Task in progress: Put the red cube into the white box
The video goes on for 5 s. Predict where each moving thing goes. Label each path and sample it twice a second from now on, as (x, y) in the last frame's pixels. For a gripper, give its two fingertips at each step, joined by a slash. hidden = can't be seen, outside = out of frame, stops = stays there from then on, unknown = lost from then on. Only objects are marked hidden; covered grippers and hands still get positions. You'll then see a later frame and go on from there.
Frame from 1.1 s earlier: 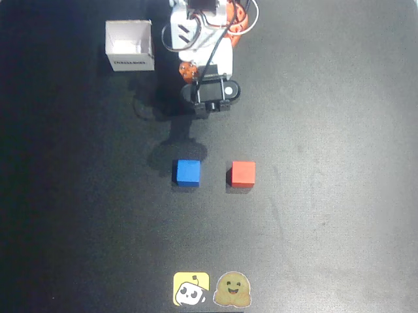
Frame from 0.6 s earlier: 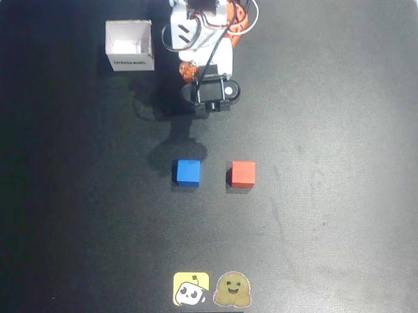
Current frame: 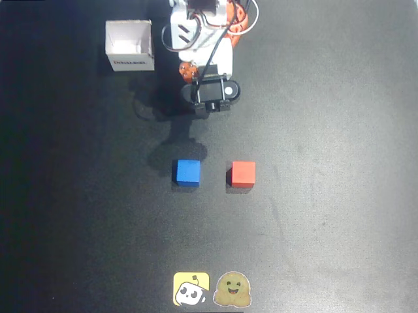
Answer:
red cube: (243, 174) (243, 174) (243, 174) (243, 174) (243, 174) (244, 174) (245, 174) (236, 161) (211, 130) (134, 67) (135, 57)
orange and white gripper: (209, 110)/(215, 110) (209, 110)/(215, 110) (210, 109)/(217, 108) (216, 108)/(228, 106) (223, 144)/(248, 138) (229, 168)/(256, 161) (234, 176)/(258, 171) (226, 166)/(249, 166) (201, 129)/(223, 140) (123, 64)/(143, 76) (120, 51)/(136, 64)

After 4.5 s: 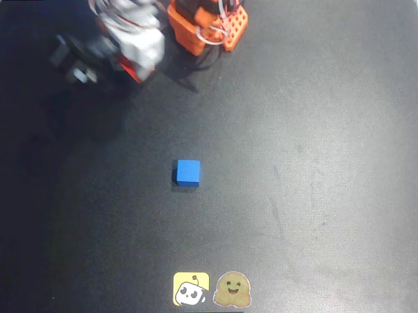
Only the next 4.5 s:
red cube: (134, 67) (135, 57) (136, 47) (137, 42) stops
orange and white gripper: (123, 64)/(143, 76) (120, 51)/(136, 64) (116, 39)/(128, 52) (133, 51)/(143, 61) (178, 100)/(189, 104) (205, 122)/(212, 121) (211, 117)/(217, 117) (211, 114)/(216, 114) stops

